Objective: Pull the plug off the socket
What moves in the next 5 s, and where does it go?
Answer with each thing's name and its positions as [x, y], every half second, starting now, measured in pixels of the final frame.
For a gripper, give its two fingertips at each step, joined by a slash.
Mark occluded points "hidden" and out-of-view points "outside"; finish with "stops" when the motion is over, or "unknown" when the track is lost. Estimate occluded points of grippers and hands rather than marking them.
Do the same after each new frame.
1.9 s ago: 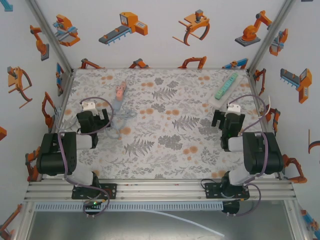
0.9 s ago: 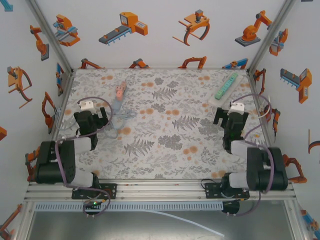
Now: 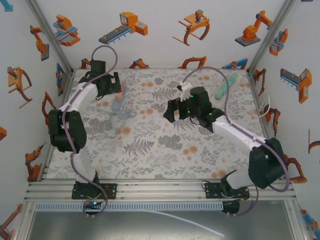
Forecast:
blue-grey power strip: [119, 97] [119, 97] [119, 97] [119, 97] [120, 98] [149, 118] [163, 131] [164, 134] stops
brownish-pink plug: [123, 86] [123, 86] hidden hidden hidden [172, 116] [174, 123] [175, 127] stops
dusty pink plug: [121, 89] hidden hidden hidden hidden hidden [169, 128] stops
salmon-pink plug: [119, 94] hidden hidden hidden hidden hidden hidden hidden hidden [162, 131] [162, 131]
robot's left gripper: [103, 87]/[120, 84] [112, 92]/[128, 94] [116, 94]/[126, 96] [118, 95]/[125, 96] [123, 97]/[129, 98] [153, 113]/[158, 117] [165, 129]/[168, 135] [166, 125]/[170, 137] [160, 113]/[170, 128] [133, 111]/[150, 109] [137, 127]/[149, 121]
robot's right gripper: [164, 107]/[178, 101] [158, 115]/[171, 108] [159, 114]/[172, 107] [160, 112]/[174, 104] [164, 107]/[179, 100] [185, 102]/[204, 96] [205, 99]/[227, 96] [205, 100]/[227, 96] [199, 91]/[221, 82] [186, 104]/[194, 85] [180, 125]/[179, 111]

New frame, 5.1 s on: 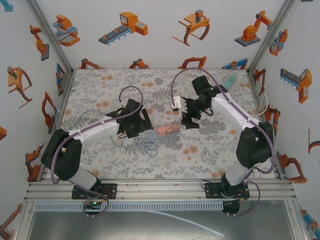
brownish-pink plug: [175, 127] [175, 127] [175, 127] [176, 125] [178, 121] [180, 119] [182, 134] [182, 145] [182, 150] stops
robot's left gripper: [137, 127]/[149, 122] [139, 130]/[148, 126] [142, 131]/[151, 128] [142, 130]/[150, 128] [141, 130]/[150, 128] [138, 116]/[149, 114] [139, 116]/[150, 123] [145, 132]/[148, 152] [149, 136]/[151, 155] [148, 129]/[153, 148] [140, 117]/[152, 131]
robot's right gripper: [180, 125]/[179, 111] [172, 133]/[170, 123] [170, 130]/[169, 125] [170, 129]/[169, 124] [171, 126]/[171, 120] [175, 116]/[178, 111] [181, 123]/[185, 122] [181, 140]/[184, 141] [180, 140]/[186, 142] [184, 140]/[191, 141] [182, 121]/[190, 115]

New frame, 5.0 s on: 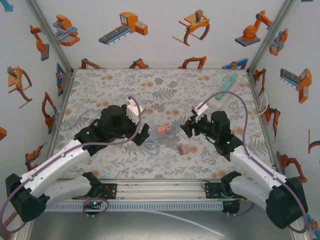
dusty pink plug: [168, 128] [168, 128] [168, 128] [168, 128] [169, 128] [169, 128] [169, 127] [170, 121] [173, 113] [187, 129] [192, 144]
robot's left gripper: [139, 115]/[152, 129] [127, 120]/[144, 118] [131, 129]/[146, 124] [133, 133]/[148, 128] [136, 134]/[150, 129] [137, 133]/[151, 130] [137, 133]/[151, 129] [137, 133]/[151, 129] [136, 124]/[151, 121] [136, 107]/[150, 116] [146, 123]/[151, 144]
robot's right gripper: [181, 119]/[189, 112] [172, 126]/[173, 112] [167, 132]/[164, 119] [164, 132]/[161, 123] [164, 132]/[162, 124] [164, 131]/[161, 124] [164, 130]/[162, 123] [165, 125]/[163, 117] [170, 110]/[175, 104] [186, 115]/[194, 115] [190, 138]/[197, 139]

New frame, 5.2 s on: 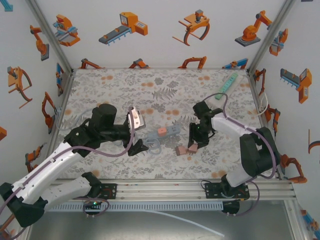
robot's left gripper: [147, 124]/[151, 145] [148, 124]/[154, 143] [146, 121]/[154, 139] [138, 115]/[153, 124] [123, 125]/[140, 120] [130, 131]/[146, 126] [130, 134]/[146, 128] [133, 135]/[147, 129] [136, 133]/[149, 128] [134, 133]/[147, 128] [132, 116]/[147, 116]
robot's right gripper: [190, 139]/[197, 140] [189, 141]/[198, 143] [188, 129]/[197, 130] [184, 108]/[192, 105] [167, 106]/[175, 103] [156, 121]/[166, 118] [154, 125]/[163, 122] [155, 125]/[162, 122] [154, 124]/[162, 121] [155, 116]/[163, 114] [178, 108]/[186, 109]

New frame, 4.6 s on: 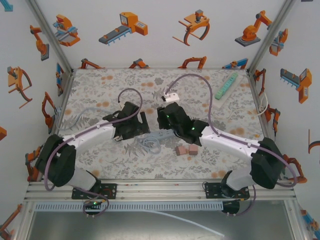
salmon-pink plug: hidden hidden [195, 146] [187, 161] stops
robot's left gripper: [133, 129]/[147, 125] [133, 112]/[147, 116] [140, 121]/[148, 140] [139, 128]/[144, 148] [141, 126]/[146, 147] [141, 125]/[146, 146] [147, 123]/[150, 144] [148, 117]/[154, 137] stops
robot's right gripper: [159, 111]/[167, 109] [189, 108]/[198, 109] [195, 138]/[202, 141] [186, 150]/[193, 154] [188, 151]/[195, 156] [191, 136]/[200, 141] [204, 101]/[220, 105] [211, 85]/[228, 89] [216, 86]/[231, 91] [218, 86]/[231, 92] [219, 90]/[229, 94]

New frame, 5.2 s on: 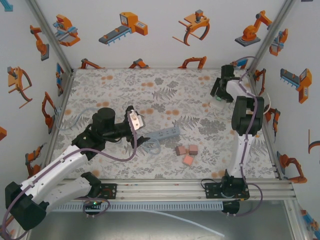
white power strip with green plugs: [226, 91] [197, 94] [187, 101] [175, 107] [164, 113] stops
light green plug: [219, 97] hidden hidden hidden hidden [181, 112] stops
robot's left gripper: [146, 116]/[152, 136] [146, 115]/[152, 136] [146, 115]/[152, 136] [145, 115]/[152, 135] [144, 114]/[151, 134] [142, 112]/[151, 131] [112, 101]/[129, 97] [118, 104]/[132, 97] [127, 108]/[137, 103] [132, 111]/[139, 107] [133, 111]/[140, 108]
robot's right gripper: [218, 90]/[229, 94] [197, 99]/[205, 97] [180, 110]/[184, 100] [174, 119]/[174, 108] [172, 119]/[171, 105] [169, 111]/[171, 95] [175, 100]/[183, 85] [181, 107]/[186, 94] [178, 113]/[179, 105] [174, 114]/[175, 107] [174, 112]/[175, 107]

